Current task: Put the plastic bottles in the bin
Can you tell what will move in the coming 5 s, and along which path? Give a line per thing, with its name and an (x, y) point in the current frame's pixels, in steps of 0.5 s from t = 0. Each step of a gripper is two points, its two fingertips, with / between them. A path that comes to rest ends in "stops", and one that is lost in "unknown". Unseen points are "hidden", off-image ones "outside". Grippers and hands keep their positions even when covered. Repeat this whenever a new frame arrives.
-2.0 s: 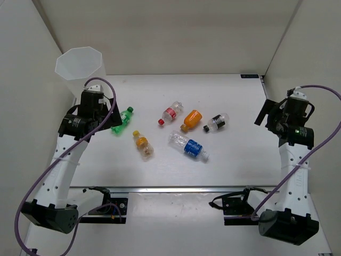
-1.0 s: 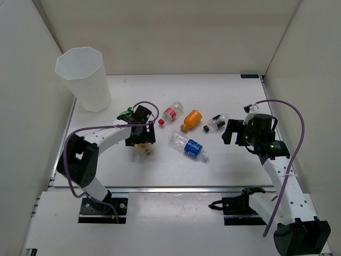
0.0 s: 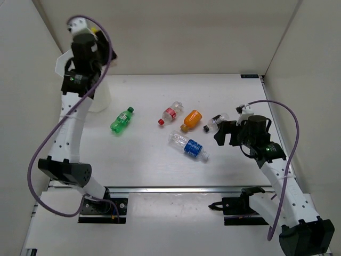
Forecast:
clear bottle with yellow cap: (103, 47) (81, 73) hidden hidden hidden hidden hidden hidden hidden hidden hidden
clear bottle with blue label: (188, 146) (188, 146) (188, 146) (188, 146) (181, 143) (172, 136) (148, 113) (99, 61) (71, 60) hidden hidden
robot's left gripper: (98, 54)/(112, 48) (62, 67)/(76, 54) (108, 70)/(127, 64) (132, 130)/(148, 127) (142, 133)/(158, 129) (158, 133)/(172, 128) (163, 124)/(171, 120) (91, 61)/(102, 52) (60, 60)/(68, 50) (79, 52)/(98, 44) (121, 110)/(137, 110)
robot's right gripper: (215, 136)/(233, 134) (202, 136)/(219, 131) (193, 150)/(207, 139) (191, 156)/(203, 144) (189, 155)/(195, 148) (177, 149)/(182, 142) (170, 145)/(175, 137) (188, 131)/(201, 122) (203, 131)/(218, 125) (203, 132)/(219, 127) (204, 144)/(218, 139)

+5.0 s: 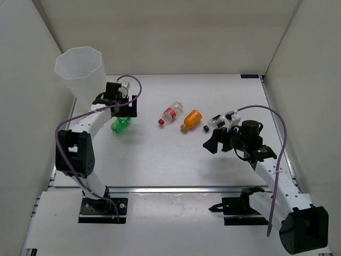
green bottle: (122, 121) (126, 120) (108, 84) (76, 25) hidden hidden hidden hidden hidden hidden hidden
clear bottle with red label: (171, 113) (171, 113) (171, 113) (171, 113) (171, 113) (171, 113) (159, 100) (136, 74) (74, 36) (75, 72) hidden
robot's left gripper: (120, 114)/(136, 115) (120, 126)/(134, 126) (118, 93)/(130, 92) (56, 38)/(71, 30) (69, 61)/(86, 52) (160, 88)/(176, 94) (163, 115)/(176, 121) (139, 88)/(151, 89) (63, 42)/(76, 31) (72, 61)/(88, 52) (155, 89)/(172, 93)
robot's right gripper: (204, 144)/(218, 140) (206, 146)/(221, 142) (206, 146)/(220, 143) (206, 134)/(221, 130) (213, 127)/(231, 128) (219, 123)/(236, 130) (225, 128)/(242, 136) (225, 128)/(242, 136) (220, 125)/(237, 131) (220, 122)/(237, 128) (217, 123)/(234, 130)

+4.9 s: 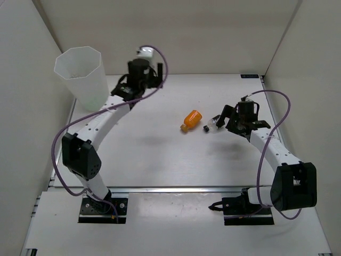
orange bottle: (191, 121) (191, 121) (191, 121) (182, 119) (180, 118) (175, 116) hidden (78, 59) (78, 61) hidden hidden
robot's left gripper: (140, 76)/(159, 77) (177, 116)/(191, 123) (189, 114)/(198, 119) (169, 102)/(179, 105) (174, 115)/(187, 120) (172, 115)/(181, 117) (79, 40)/(92, 33) (66, 59)/(75, 50) (64, 58)/(78, 45) (63, 56)/(78, 42) (126, 92)/(145, 89)
robot's right gripper: (218, 123)/(235, 131) (223, 128)/(240, 135) (247, 139)/(265, 151) (234, 141)/(252, 148) (234, 136)/(253, 143) (238, 135)/(256, 144) (235, 133)/(253, 141) (234, 126)/(253, 134) (233, 129)/(252, 136) (230, 130)/(249, 137) (215, 120)/(232, 128)

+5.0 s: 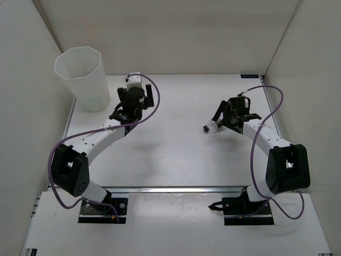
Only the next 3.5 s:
clear bottle with black label: (216, 123) (216, 123) (206, 124) (199, 123) (195, 123) hidden hidden hidden
robot's left gripper: (130, 97)/(147, 95) (139, 123)/(156, 124) (169, 124)/(183, 130) (183, 132)/(195, 140) (188, 136)/(193, 139) (164, 111)/(172, 113) (92, 43)/(102, 39) (78, 59)/(93, 50)
robot's right gripper: (216, 119)/(232, 127) (216, 116)/(228, 125) (206, 115)/(214, 120) (193, 115)/(201, 120) (188, 117)/(196, 122) (193, 105)/(205, 113) (231, 105)/(244, 116) (234, 112)/(247, 124)

